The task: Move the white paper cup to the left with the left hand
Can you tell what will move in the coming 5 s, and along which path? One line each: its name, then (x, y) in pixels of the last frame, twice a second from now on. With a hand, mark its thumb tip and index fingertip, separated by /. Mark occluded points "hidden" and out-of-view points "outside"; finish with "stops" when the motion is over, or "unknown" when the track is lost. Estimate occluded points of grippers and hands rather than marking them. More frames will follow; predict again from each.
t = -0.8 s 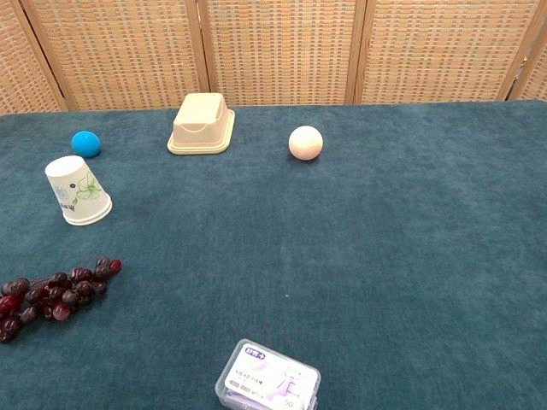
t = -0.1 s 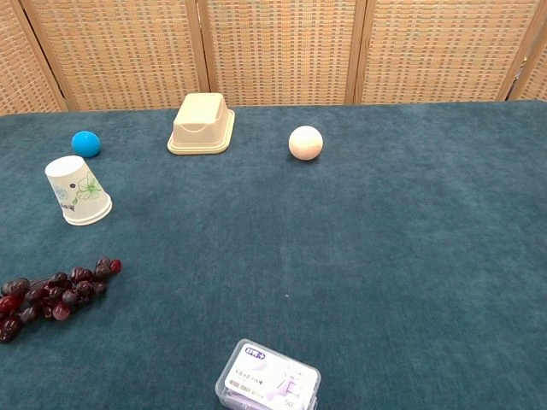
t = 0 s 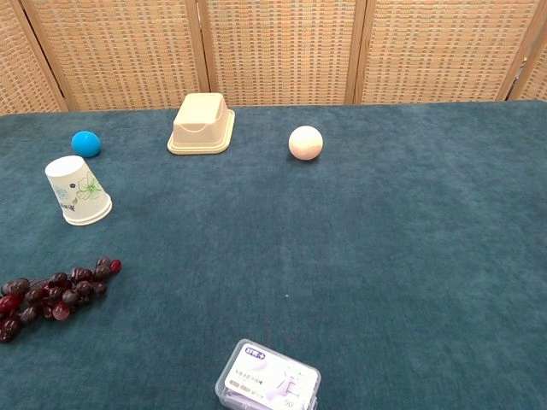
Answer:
white paper cup with flower print: (79, 190) (79, 190) (79, 190) (79, 190) (79, 190) (79, 190) (79, 190) (79, 190) (79, 190) (77, 177) (74, 155)
black five-fingered robot hand: outside outside (0, 149)/(20, 112) (14, 158)/(37, 124) (30, 165)/(54, 126) (40, 172)/(63, 134) (50, 179)/(71, 144) (58, 183)/(78, 152) (59, 182)/(72, 158) (58, 168)/(69, 145) (53, 146)/(64, 121)

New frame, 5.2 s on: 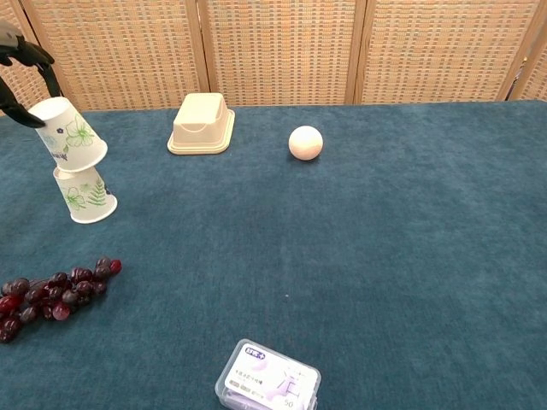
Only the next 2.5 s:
white paper cup with flower print: (68, 135) (16, 116) (2, 144) (7, 183) (13, 201) (15, 204)
black five-fingered robot hand: (44, 125)/(57, 99) outside outside (0, 189)/(2, 162) (0, 180)/(13, 139) (0, 132)/(15, 83)

